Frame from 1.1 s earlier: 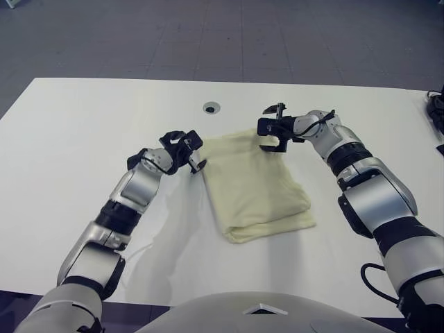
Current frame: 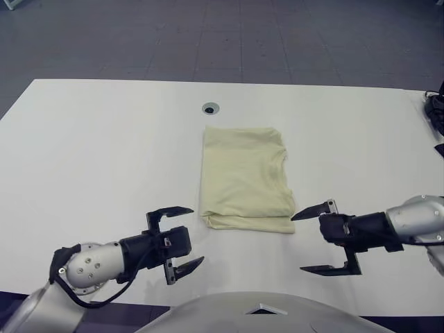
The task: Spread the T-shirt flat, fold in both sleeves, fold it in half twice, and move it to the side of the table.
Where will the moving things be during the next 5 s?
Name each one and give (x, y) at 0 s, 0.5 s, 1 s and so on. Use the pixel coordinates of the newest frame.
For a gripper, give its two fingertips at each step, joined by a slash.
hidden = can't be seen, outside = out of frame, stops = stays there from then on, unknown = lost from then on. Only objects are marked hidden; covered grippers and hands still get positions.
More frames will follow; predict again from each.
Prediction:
left gripper: (194, 211)/(204, 257) (200, 211)/(206, 239) (206, 211)/(209, 222) (208, 200)/(209, 204) (206, 181)/(209, 186) (204, 163)/(208, 167) (192, 142)/(207, 152) (176, 121)/(206, 138) (175, 118)/(207, 136) (173, 117)/(207, 135) (157, 113)/(193, 129)
right gripper: (291, 219)/(300, 268) (286, 216)/(292, 247) (282, 213)/(285, 226) (281, 200)/(282, 206) (283, 181)/(281, 187) (284, 161)/(281, 168) (272, 145)/(270, 161) (257, 130)/(255, 157) (253, 113)/(248, 146) (254, 107)/(248, 143) (264, 141)/(263, 176)

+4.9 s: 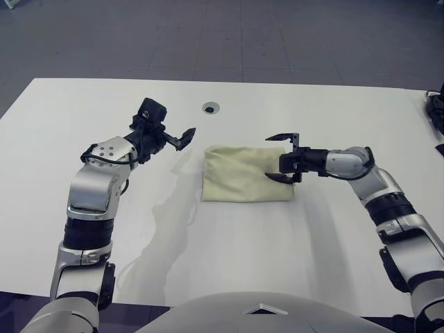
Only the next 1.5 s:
pale yellow T-shirt: (248, 174) (261, 194) (317, 183) (373, 172)
left gripper: (160, 112)/(196, 128) (144, 117)/(184, 130) (139, 115)/(184, 122) (134, 113)/(184, 115)
right gripper: (265, 139)/(265, 173) (261, 148)/(255, 187) (327, 148)/(303, 169) (393, 148)/(352, 151)

